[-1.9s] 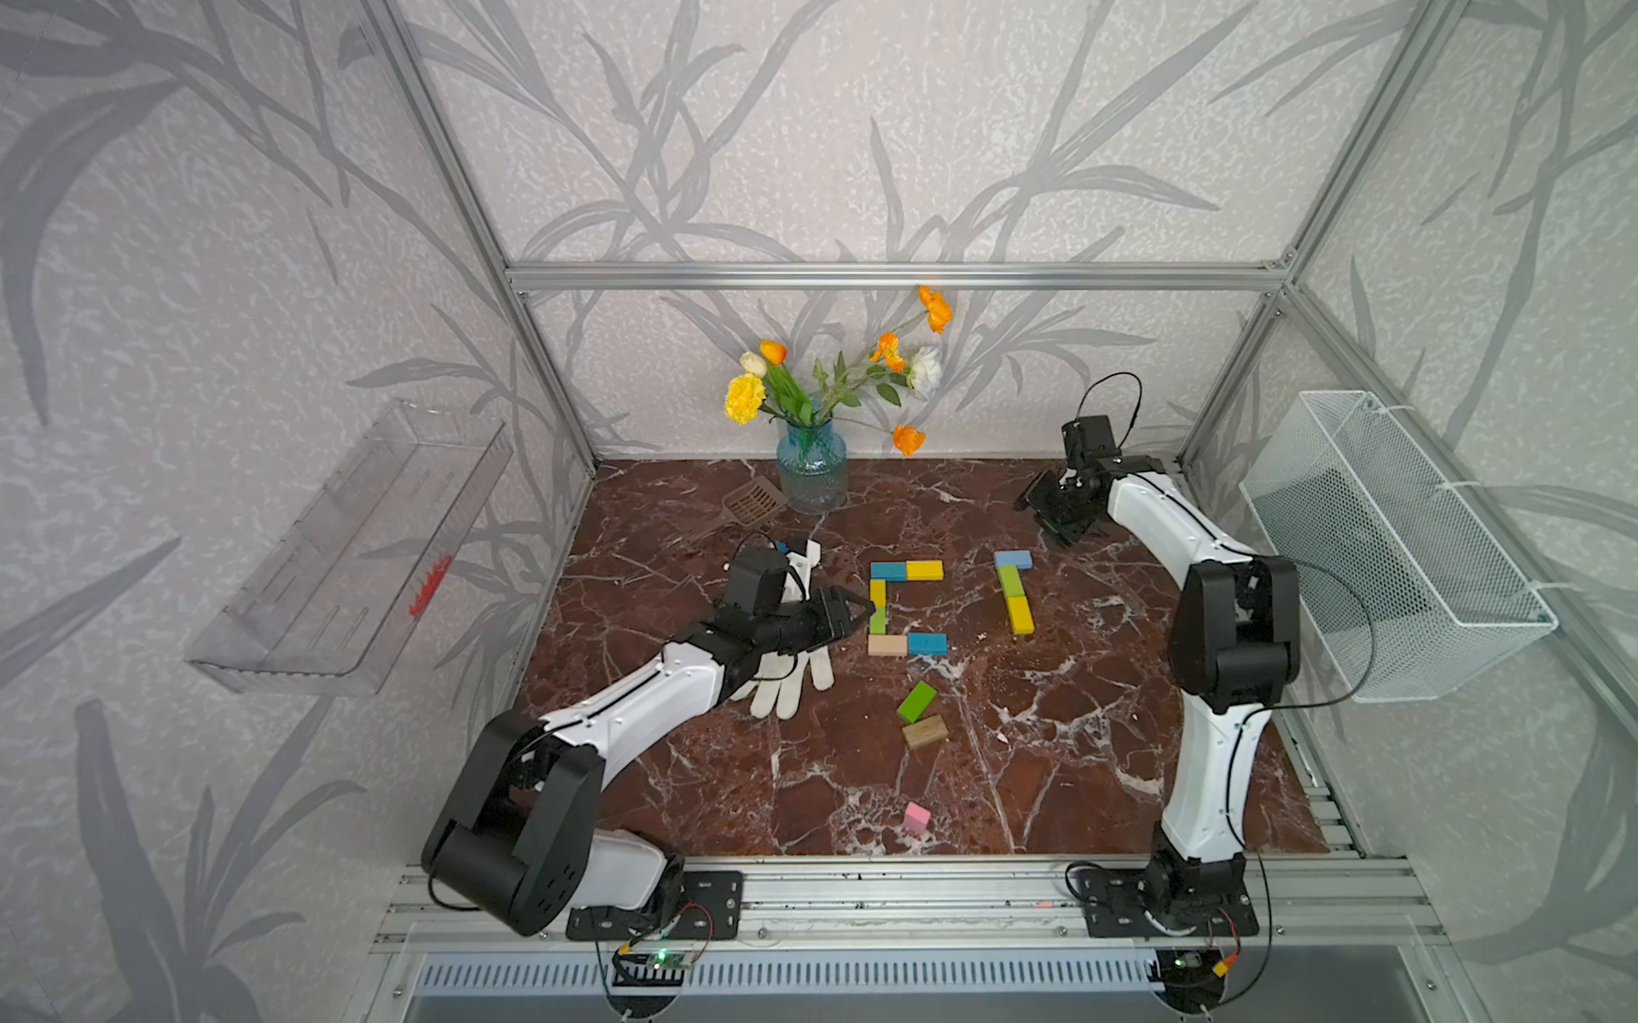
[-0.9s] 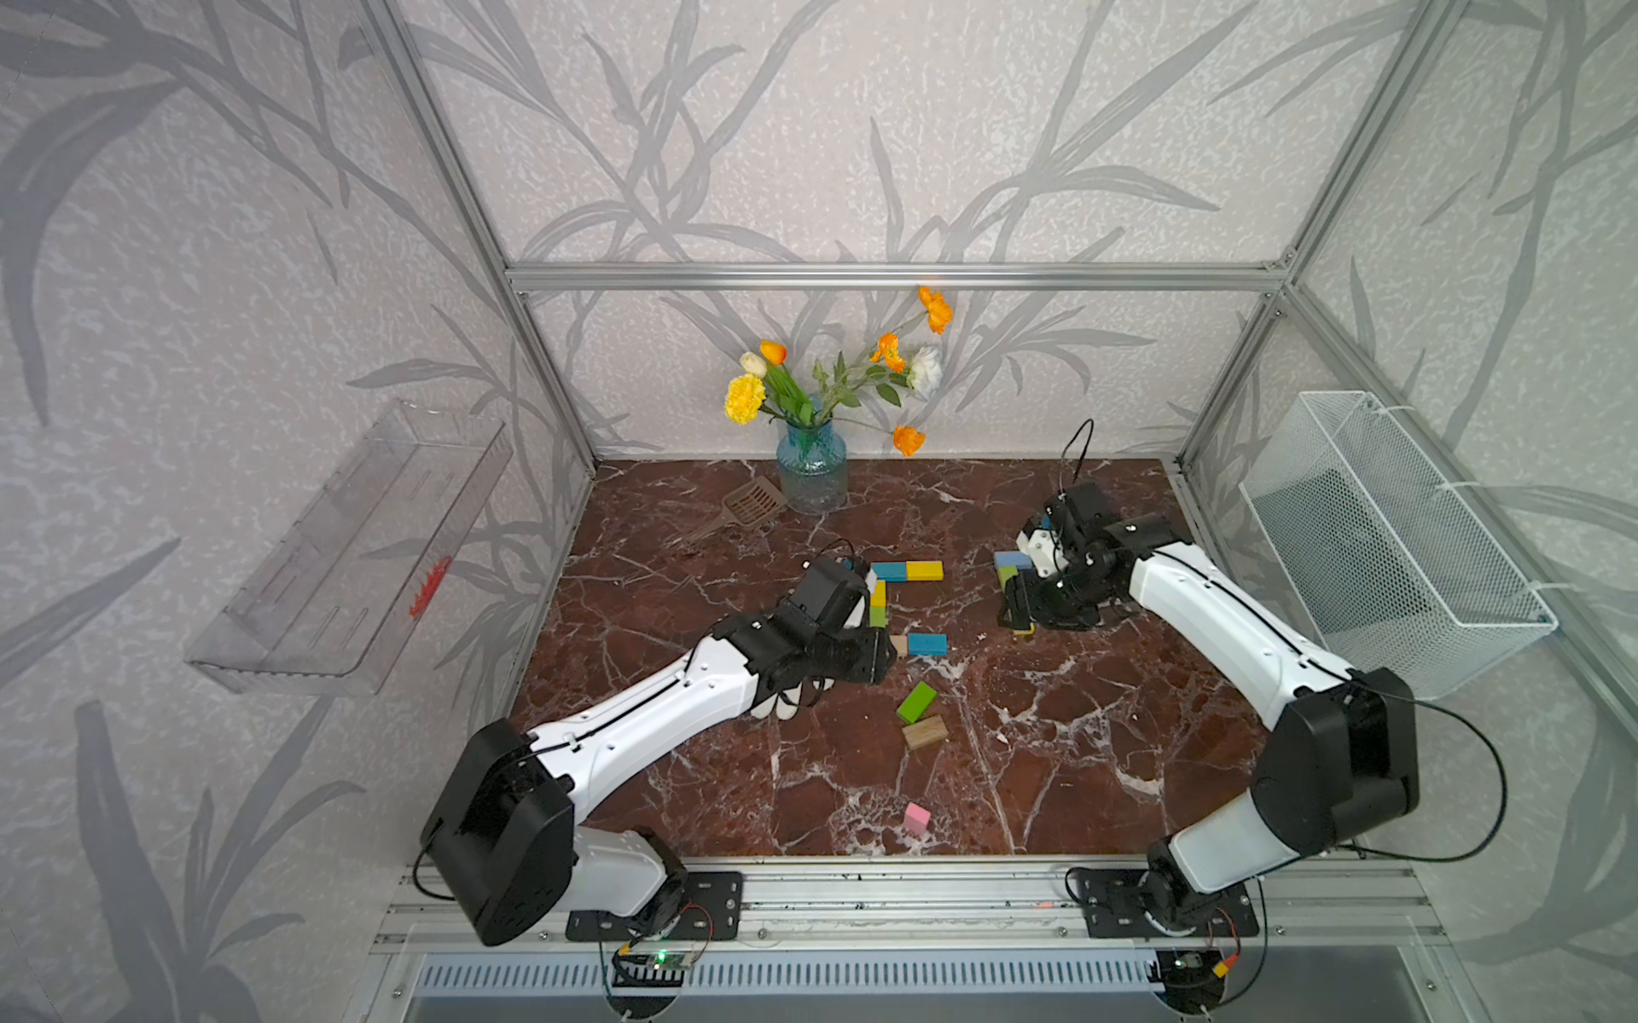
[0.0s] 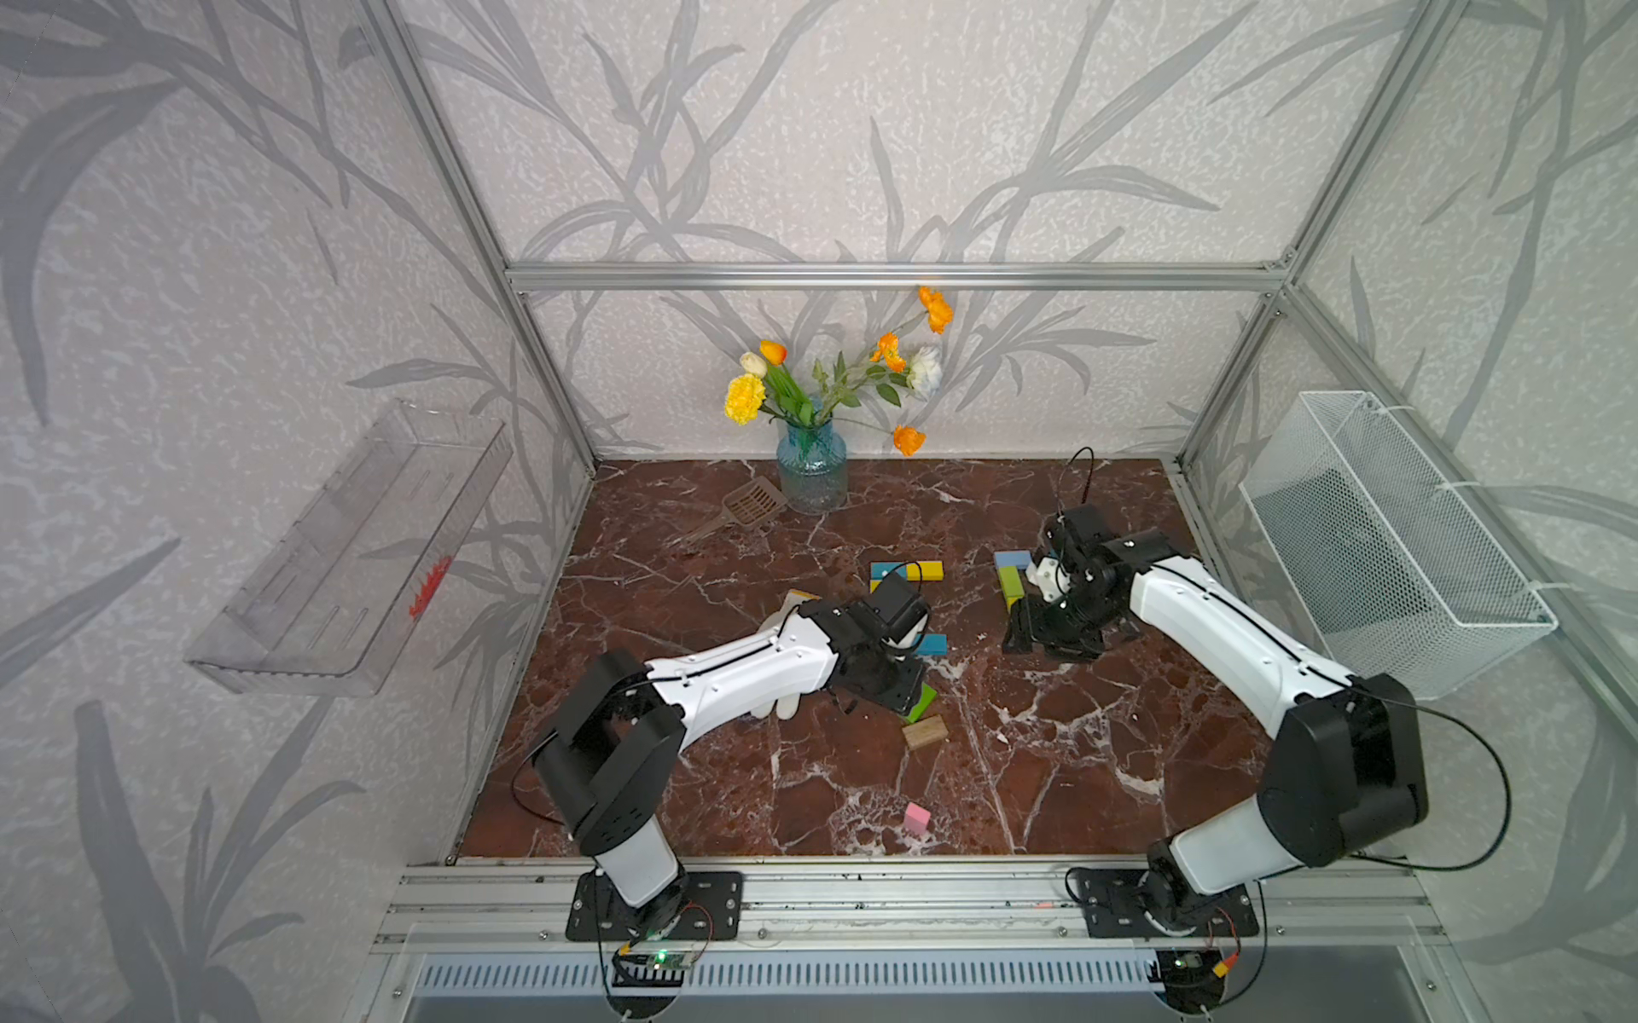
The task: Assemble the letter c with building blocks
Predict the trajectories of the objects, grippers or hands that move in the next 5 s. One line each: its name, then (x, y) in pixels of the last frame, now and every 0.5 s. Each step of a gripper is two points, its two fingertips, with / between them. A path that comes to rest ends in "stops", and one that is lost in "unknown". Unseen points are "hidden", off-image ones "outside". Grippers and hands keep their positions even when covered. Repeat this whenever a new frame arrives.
green block: (916, 701) hidden (916, 701) (916, 701) (916, 703) (916, 703) hidden (961, 670) (973, 670) stops
robot's left gripper: (887, 687)/(917, 699) (896, 700)/(924, 713) (904, 695)/(930, 707) (905, 698)/(930, 710) (907, 699)/(930, 710) (909, 700)/(926, 708) (928, 658)/(944, 667) (956, 658)/(971, 670) (966, 662)/(980, 673) stops
robot's right gripper: (1004, 650)/(1043, 658) (1007, 658)/(1047, 669) (1011, 659)/(1050, 672) (1010, 655)/(1048, 670) (1013, 651)/(1050, 667) (1018, 653)/(1053, 671) (998, 648)/(1020, 665) (991, 646)/(1003, 660) stops

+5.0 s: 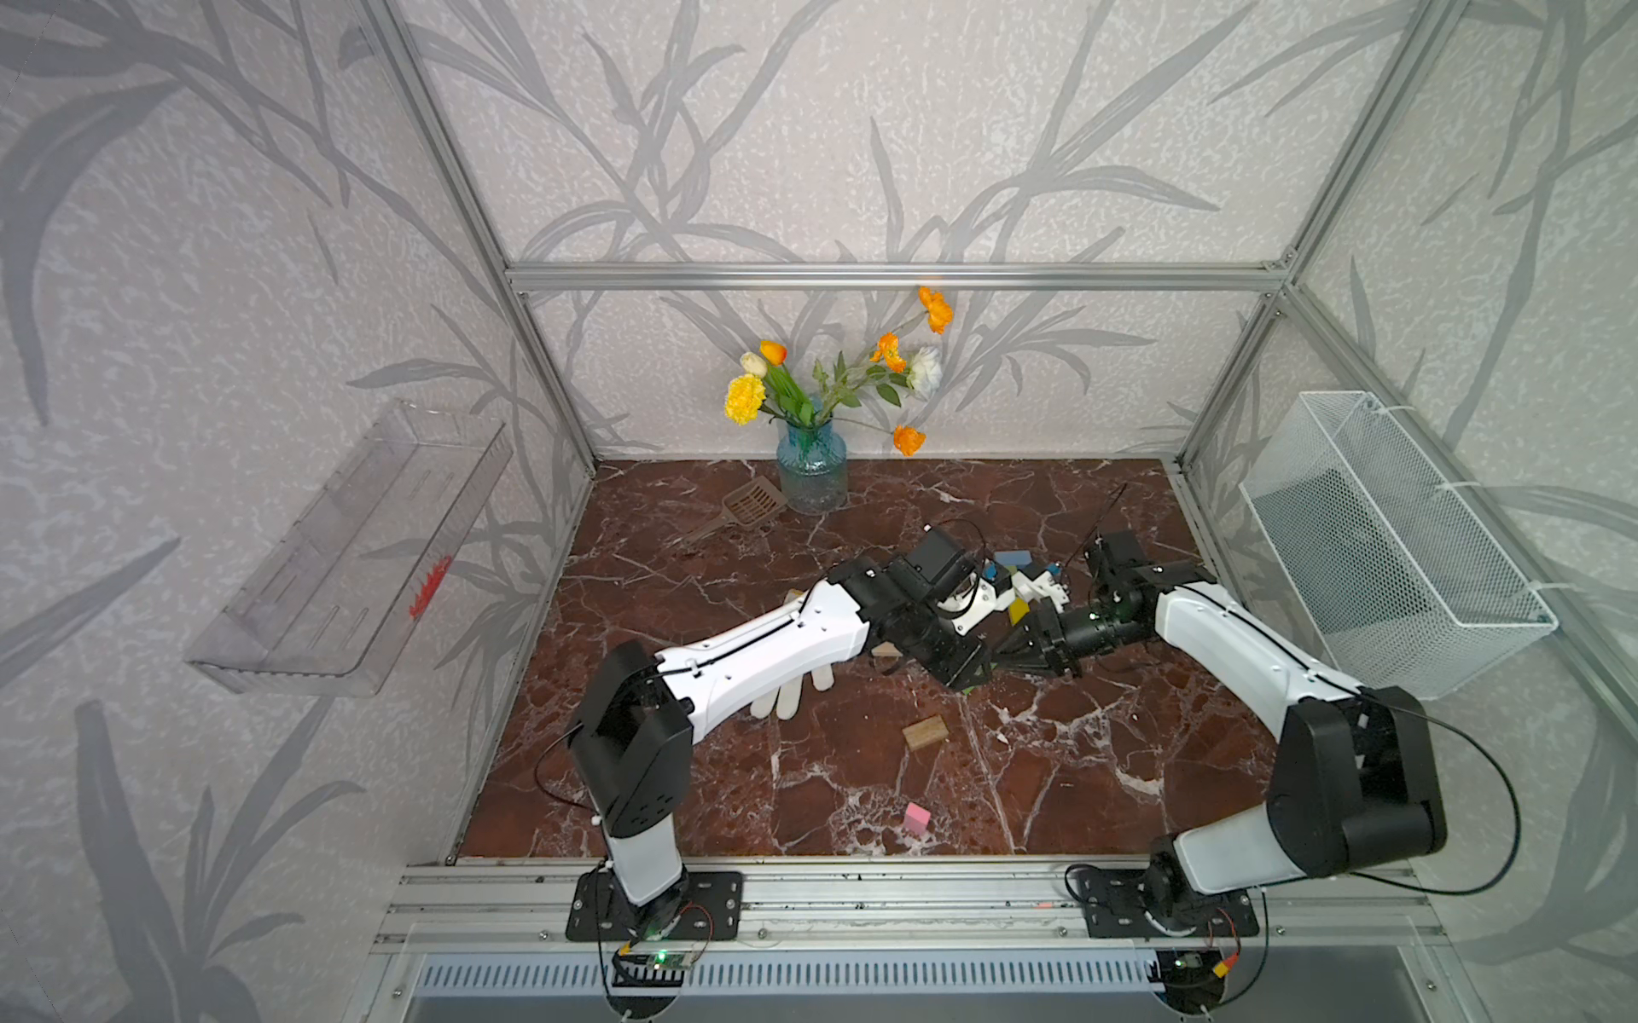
green block: (975, 670) (1024, 657) (1041, 653) stops
robot's left gripper: (967, 660)/(988, 680) (926, 648)/(952, 661) (913, 651)/(937, 657) stops
robot's right gripper: (987, 658)/(991, 663) (1038, 650)/(1041, 657) (1059, 648)/(1063, 654) (1058, 645)/(1062, 651) (1052, 638)/(1055, 644) (1048, 642)/(1056, 654) (1062, 641)/(1076, 659) (1070, 682)/(1070, 684) (1052, 683)/(1053, 685) (1044, 670)/(1045, 671) (1039, 662)/(1040, 663)

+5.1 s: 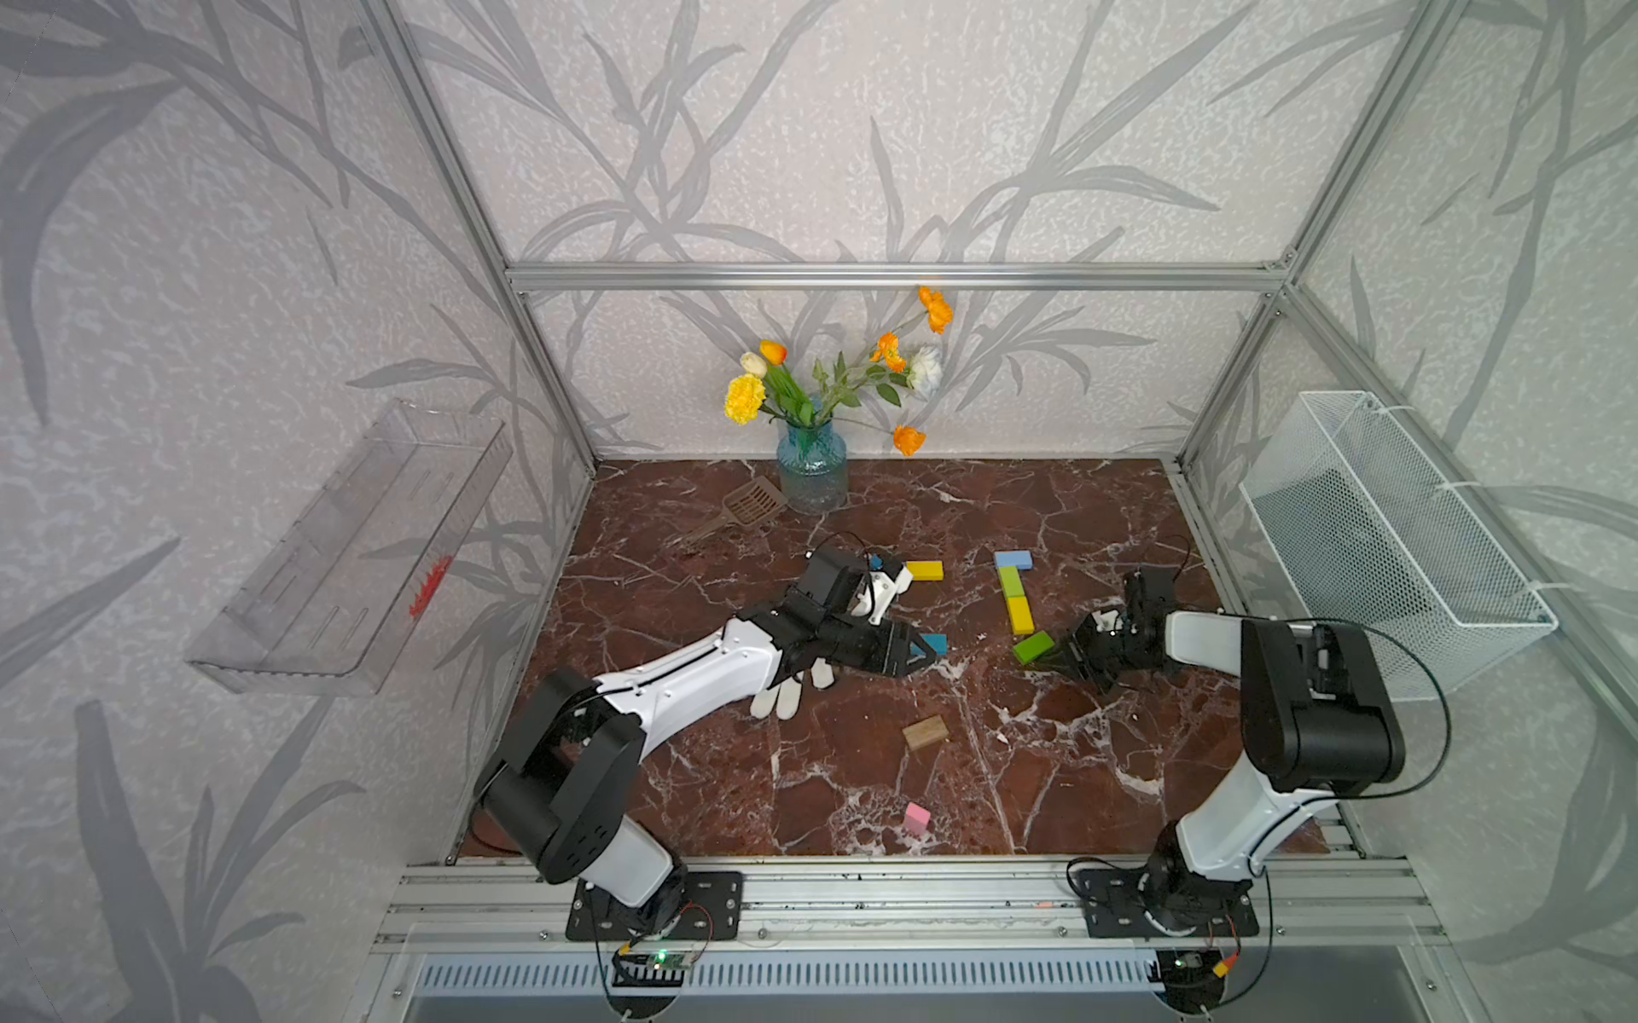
robot's right gripper: (1038, 661)/(1039, 663) (1033, 666)/(1034, 668) (1028, 665)/(1029, 666) (1025, 655)/(1026, 657) (1021, 654)/(1022, 655) (1002, 634)/(1003, 635) stops

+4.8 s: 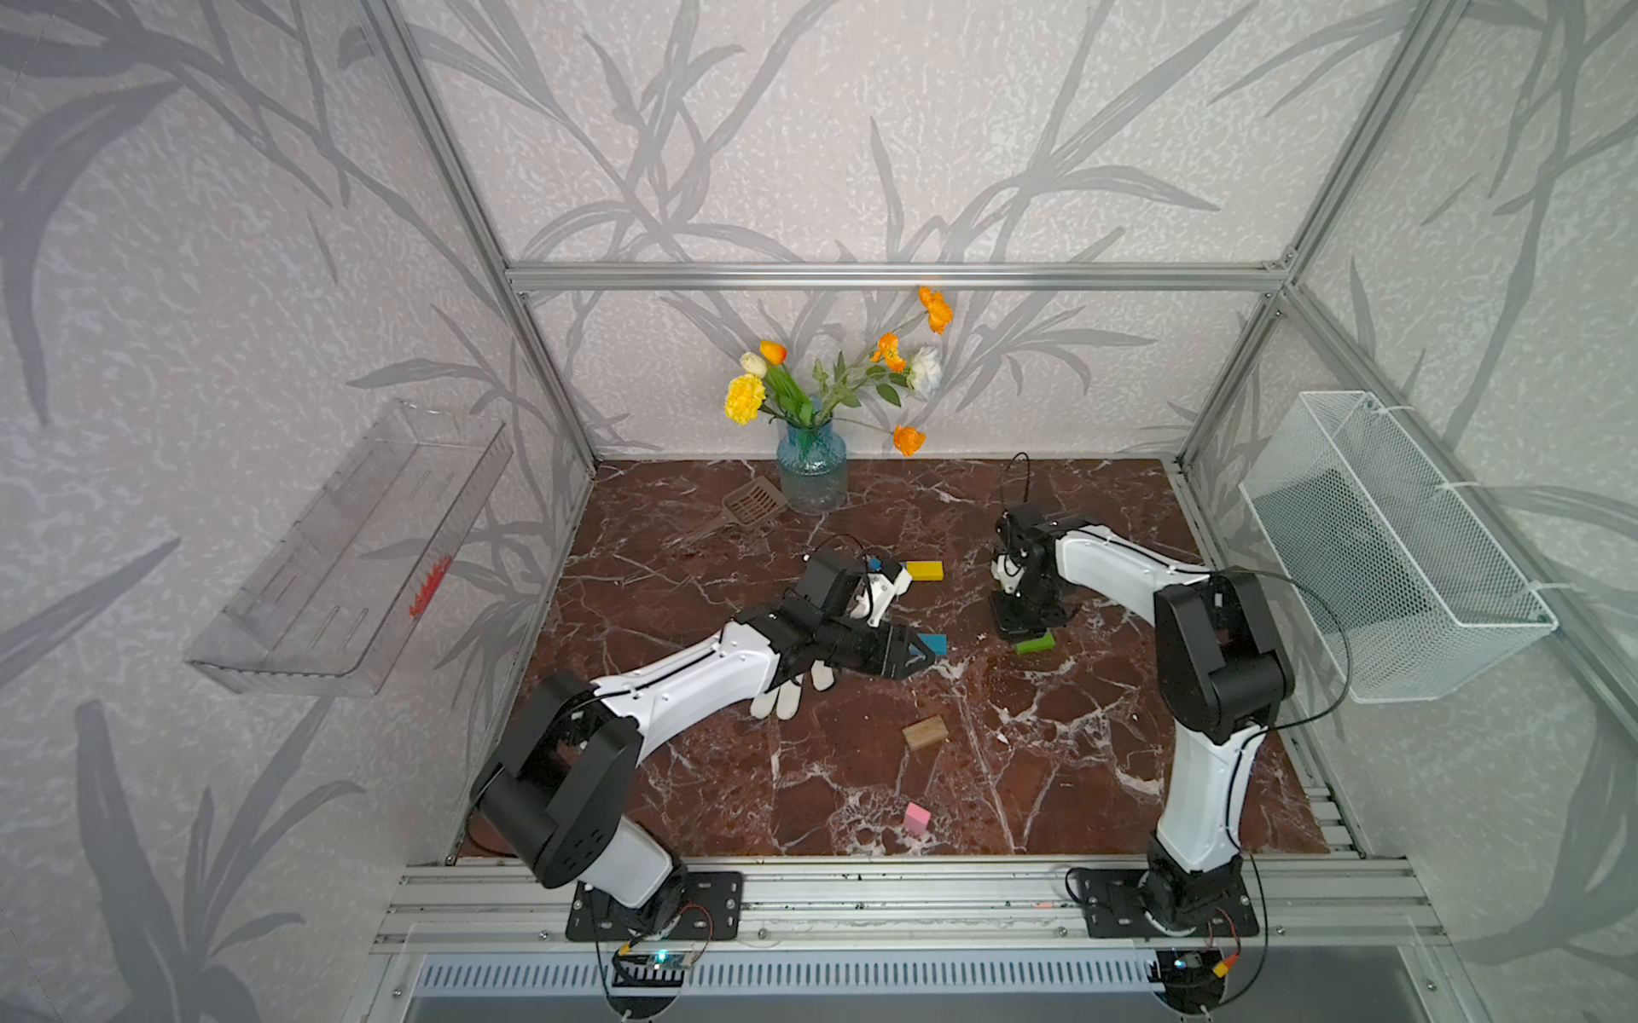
brown wooden block: (924, 731) (924, 731) (924, 731) (924, 731) hidden hidden hidden hidden hidden (983, 694) (988, 691)
robot's left gripper: (909, 655)/(932, 660) (890, 659)/(918, 663) (865, 675)/(903, 685) (872, 690)/(912, 709) (896, 713)/(930, 741) (908, 718)/(936, 752) (913, 732)/(929, 755) (920, 730)/(931, 745) (947, 701)/(958, 716) (968, 694)/(980, 709) (975, 689)/(987, 704)
robot's right gripper: (1008, 640)/(1009, 640) (990, 641)/(1009, 641) (999, 638)/(1035, 642) (1023, 643)/(1064, 654) (1025, 649)/(1065, 662) (1026, 647)/(1065, 662) (1033, 648)/(1069, 664) (1042, 650)/(1073, 670) (1030, 652)/(1048, 671) (1019, 659)/(1029, 671) (1003, 672)/(1014, 683)

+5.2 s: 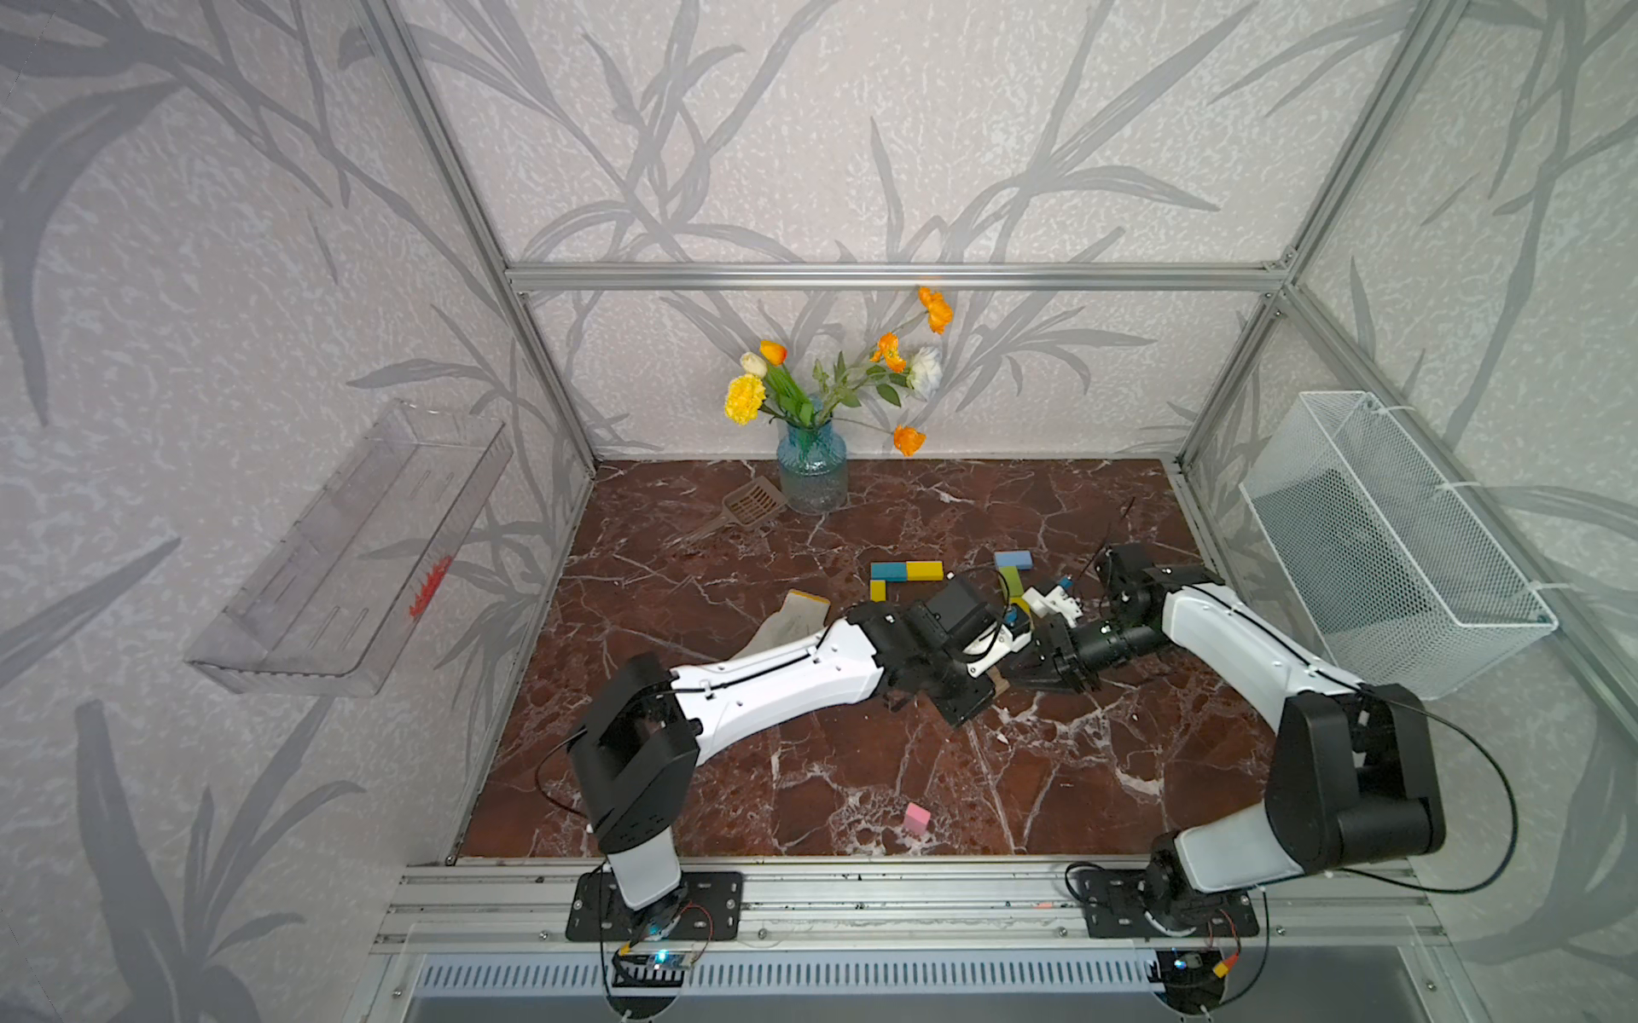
brown wooden block: (988, 691) (988, 688) (1008, 652) (1028, 613) (1040, 587) (1049, 563) stops
robot's left gripper: (975, 688)/(987, 704) (979, 685)/(991, 700) (948, 650)/(977, 677) (893, 651)/(924, 665) (882, 655)/(913, 664) (892, 647)/(921, 654) stops
robot's right gripper: (1001, 675)/(1011, 684) (998, 679)/(1003, 685) (1016, 651)/(1020, 656) (1049, 608)/(1052, 613) (1058, 579)/(1062, 584) (1061, 558)/(1064, 563) (1060, 550)/(1064, 555) (1057, 552)/(1064, 562) (1058, 551)/(1067, 564) (1065, 548)/(1078, 561) (1067, 540)/(1077, 550)

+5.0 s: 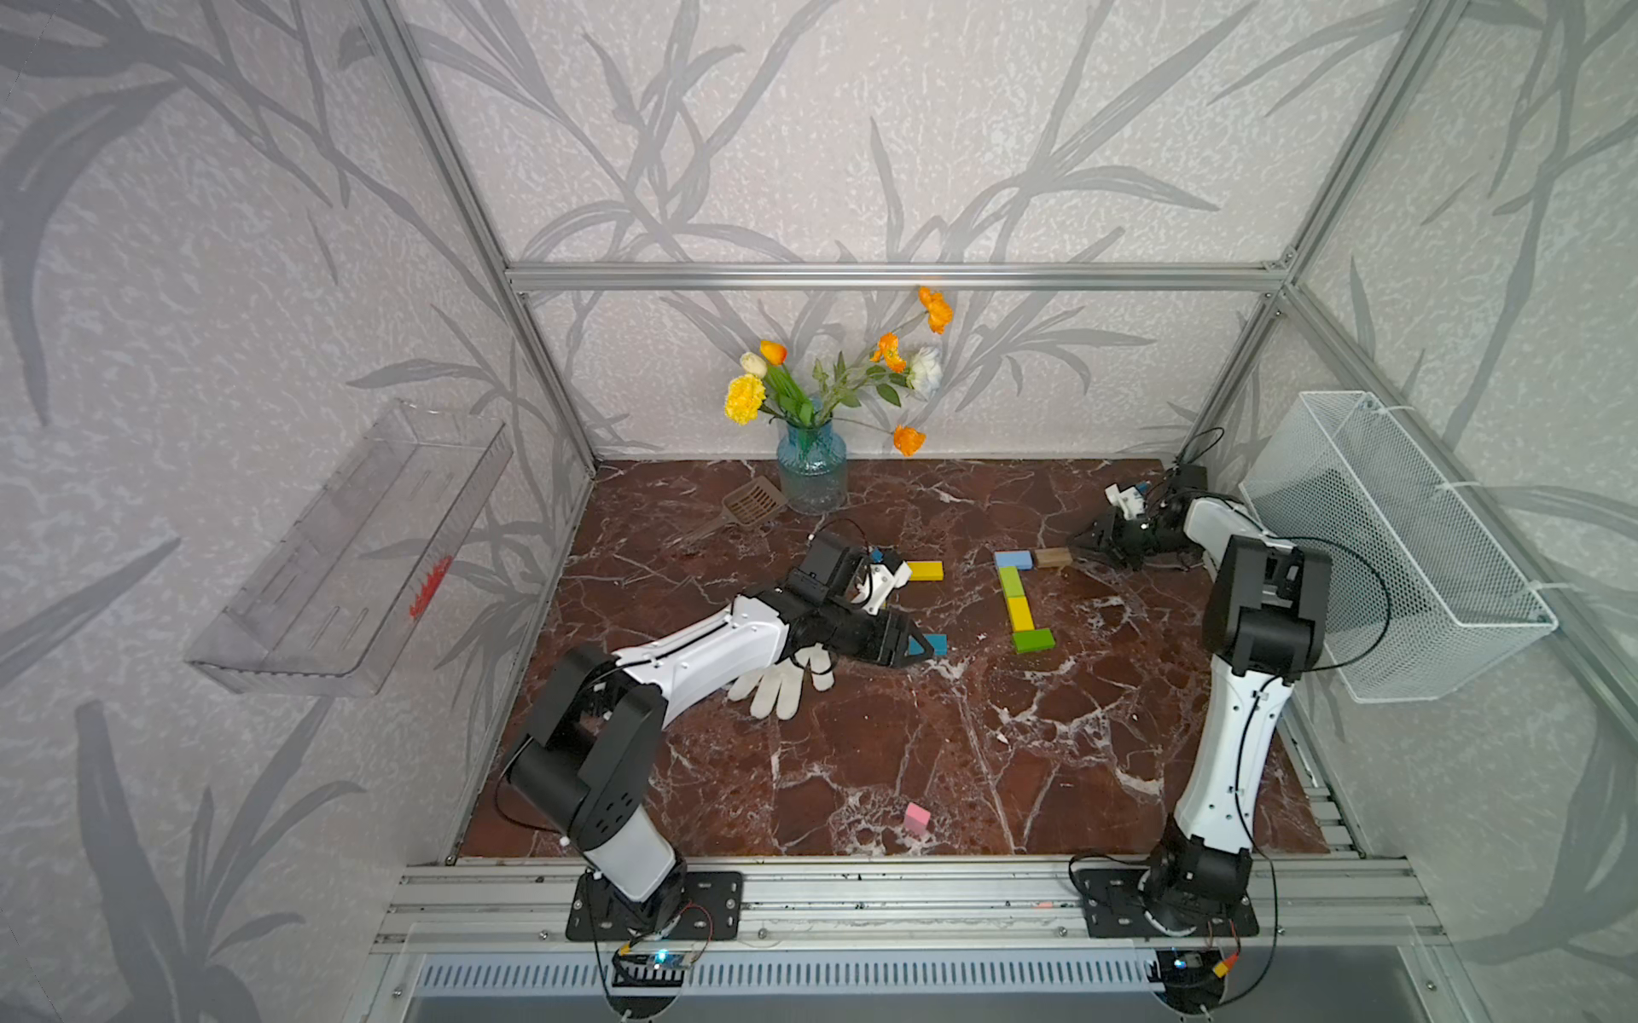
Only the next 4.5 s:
robot's left gripper: (901, 647)/(929, 652) (901, 647)/(929, 652) (901, 649)/(929, 654) (902, 649)/(930, 653) (902, 650)/(930, 654) (893, 648)/(923, 652) (858, 664)/(893, 667) (847, 707)/(894, 722) (853, 753)/(903, 773) (877, 782)/(925, 801)
robot's right gripper: (1067, 540)/(1077, 550) (1063, 546)/(1072, 554) (1061, 547)/(1069, 555) (1057, 547)/(1064, 555) (1054, 545)/(1063, 555) (1062, 550)/(1080, 566) (1074, 575)/(1101, 590) (1056, 610)/(1096, 623) (1057, 634)/(1101, 648) (1057, 637)/(1103, 652)

